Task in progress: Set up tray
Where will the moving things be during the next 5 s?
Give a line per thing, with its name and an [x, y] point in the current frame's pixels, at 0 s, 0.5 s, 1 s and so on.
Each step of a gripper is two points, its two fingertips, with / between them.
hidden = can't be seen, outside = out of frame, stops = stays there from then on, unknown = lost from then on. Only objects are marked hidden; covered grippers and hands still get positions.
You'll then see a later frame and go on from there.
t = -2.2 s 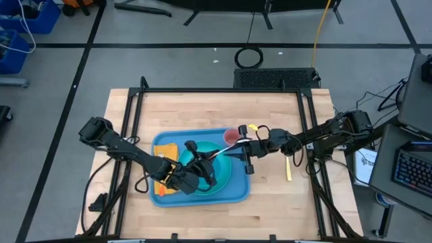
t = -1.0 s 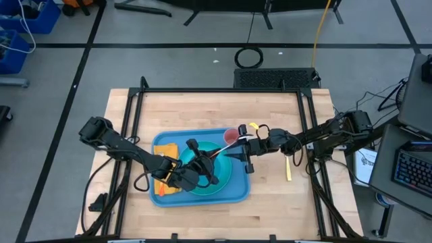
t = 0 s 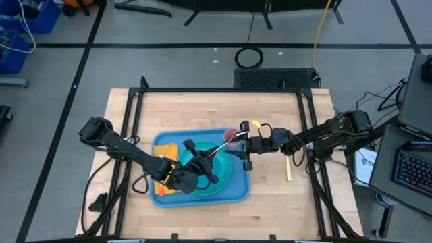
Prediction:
orange-handled spoon: [223, 145] [218, 146] [209, 143] [196, 150] [183, 157] [182, 170] [180, 175] [177, 173] stops
robot's left gripper: [219, 150]/[219, 150] [216, 147]/[216, 147] [204, 146]/[204, 146] [185, 160]/[185, 160] [182, 167]/[182, 167] [183, 179]/[183, 179] [180, 184]/[180, 184] [175, 181]/[175, 181] [176, 179]/[176, 179] stops
robot's right gripper: [223, 146]/[223, 139] [222, 148]/[222, 141] [222, 151]/[222, 144] [222, 145]/[222, 138] [226, 133]/[226, 126] [227, 131]/[228, 123] [227, 131]/[227, 124] [219, 144]/[217, 140] [218, 153]/[216, 149] [206, 158]/[203, 151] [201, 162]/[197, 154]

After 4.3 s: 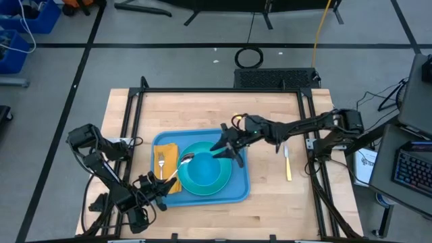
robot's left gripper: [177, 179]/[177, 179] [177, 178]/[177, 178] [177, 177]/[177, 177] [178, 177]/[178, 177] [178, 177]/[178, 177] [178, 177]/[178, 177] [180, 181]/[180, 182] [175, 196]/[176, 199] [165, 204]/[165, 209] [165, 201]/[165, 217] [164, 205]/[163, 223]
robot's right gripper: [212, 155]/[209, 150] [201, 161]/[199, 153] [199, 159]/[196, 151] [196, 159]/[193, 149] [192, 159]/[190, 150] [191, 156]/[191, 154] [192, 154]/[192, 154] [192, 151]/[192, 151] [191, 150]/[191, 150] [186, 153]/[186, 153] [174, 153]/[174, 153]

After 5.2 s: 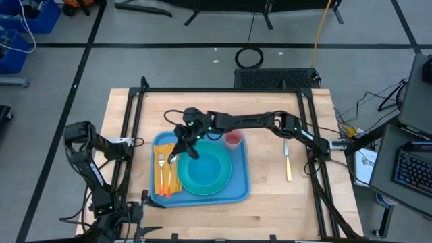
robot's left gripper: [164, 210]/[161, 230] [164, 209]/[162, 229] [164, 209]/[162, 229] [165, 209]/[162, 228] [165, 209]/[163, 228] [165, 209]/[163, 228] [168, 203]/[168, 222] [177, 193]/[179, 211] [188, 190]/[190, 206] [196, 187]/[198, 200] [201, 187]/[203, 199]
robot's right gripper: [173, 154]/[173, 154] [174, 149]/[174, 149] [172, 151]/[172, 151] [173, 152]/[173, 152] [172, 153]/[172, 152] [171, 155]/[170, 151] [171, 157]/[170, 153] [187, 183]/[186, 182] [213, 174]/[213, 174] [237, 168]/[237, 168] [242, 176]/[242, 176]

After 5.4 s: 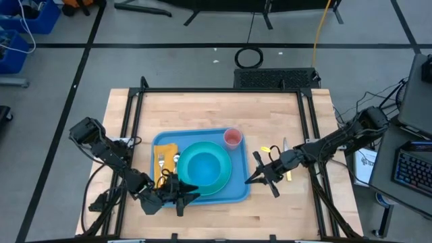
robot's left gripper: [199, 188]/[201, 195] [195, 187]/[199, 192] [173, 182]/[178, 185] [169, 182]/[174, 184] [170, 181]/[175, 184] [169, 182]/[174, 184] [167, 183]/[172, 186] [167, 182]/[172, 185] [171, 183]/[176, 186] [171, 182]/[176, 185] [168, 184]/[173, 187]

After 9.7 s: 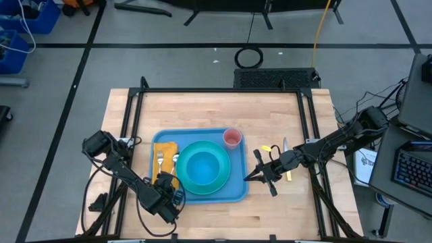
robot's left gripper: [164, 185]/[169, 187] [162, 184]/[167, 186] [163, 184]/[166, 185] [168, 184]/[168, 184] [168, 177]/[169, 177] [165, 173]/[171, 175] stops

